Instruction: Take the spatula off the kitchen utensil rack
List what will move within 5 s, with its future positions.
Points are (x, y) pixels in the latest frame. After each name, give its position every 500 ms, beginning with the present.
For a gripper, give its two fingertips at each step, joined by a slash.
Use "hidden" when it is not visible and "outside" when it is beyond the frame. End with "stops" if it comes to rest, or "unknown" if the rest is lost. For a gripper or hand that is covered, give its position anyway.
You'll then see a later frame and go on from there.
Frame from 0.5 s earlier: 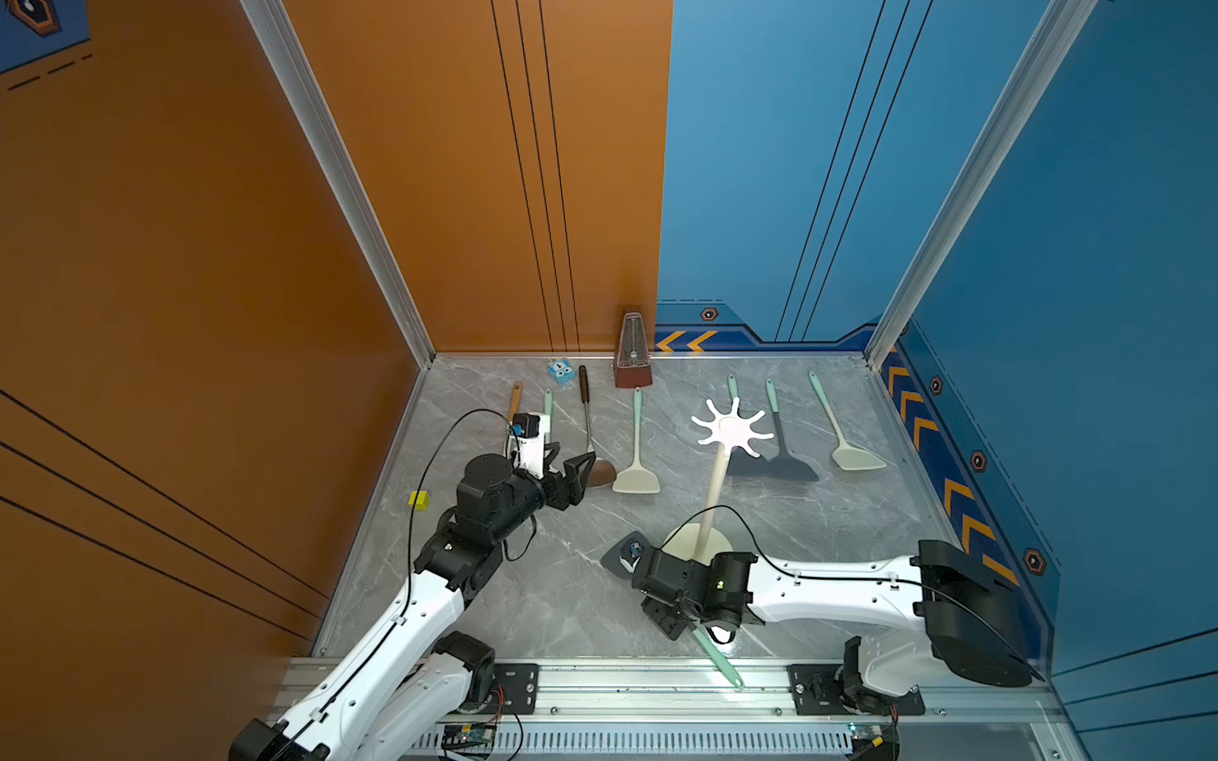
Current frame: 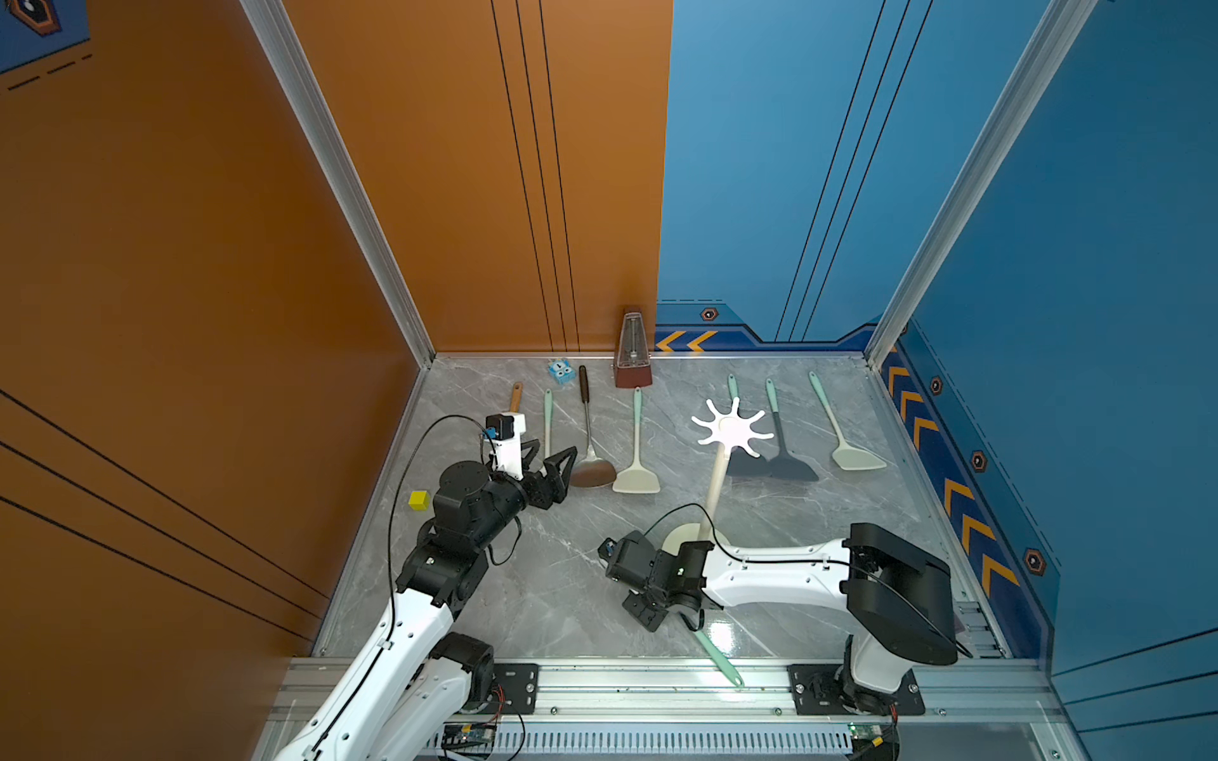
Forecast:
grey spatula with mint handle: (670, 607) (670, 607) (670, 607) (667, 605) (655, 521) (782, 381) (827, 319) (761, 366) (712, 402) (690, 417) (685, 417)
robot's left gripper: (539, 443)/(574, 450) (539, 447)/(573, 453) (538, 449)/(572, 455) (537, 449)/(571, 455) (533, 444)/(568, 450) (541, 449)/(574, 456) (549, 452)/(582, 461) (550, 453)/(583, 461) (553, 454)/(586, 463) (560, 457)/(593, 467) (559, 459)/(597, 470)
robot's right gripper: (639, 599)/(640, 599) (635, 587)/(647, 572) (645, 588)/(657, 574) (645, 594)/(648, 590) (607, 511)/(610, 506) (722, 328)/(728, 325) (824, 273)/(829, 273) (748, 337)/(752, 337) (673, 396)/(676, 396) (682, 391)/(684, 391) (673, 395)/(686, 397)

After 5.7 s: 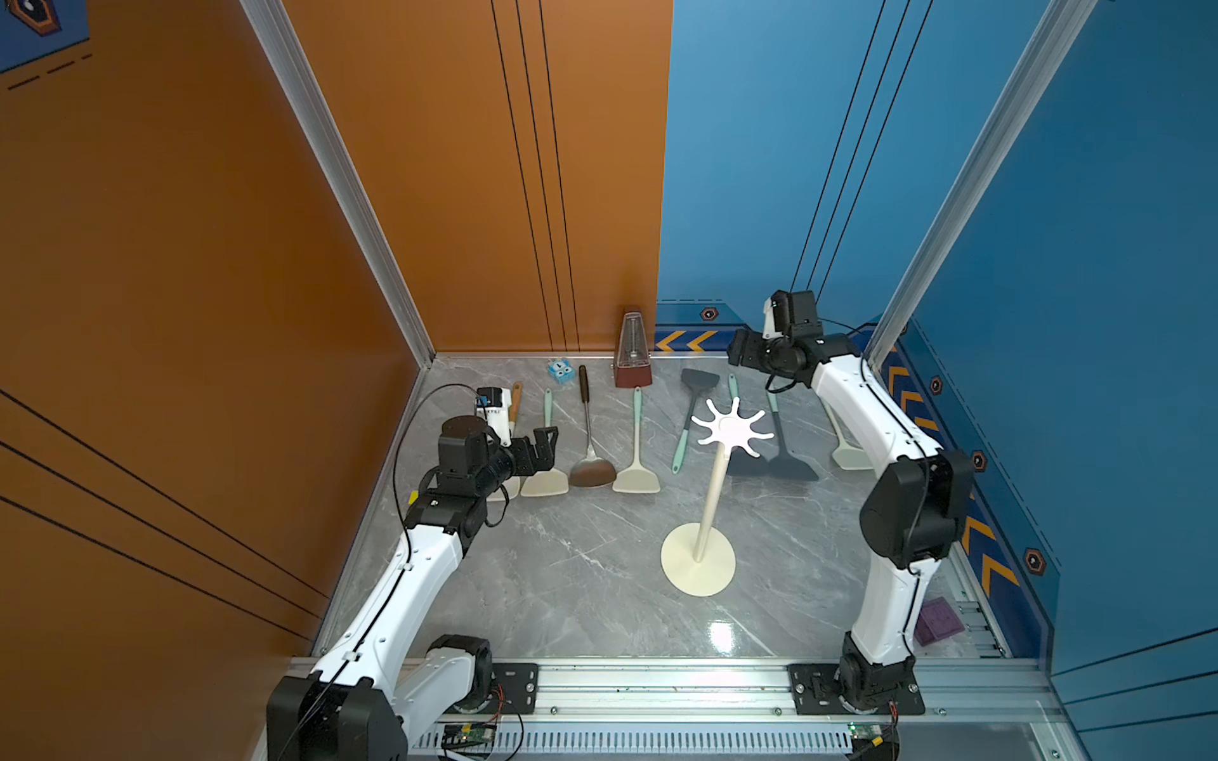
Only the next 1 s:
robot's left gripper: (511, 432)/(555, 430) (464, 469)/(510, 458) (475, 462)/(520, 458)
robot's right gripper: (729, 349)/(767, 358) (795, 439)/(844, 449) (799, 460)/(848, 468)

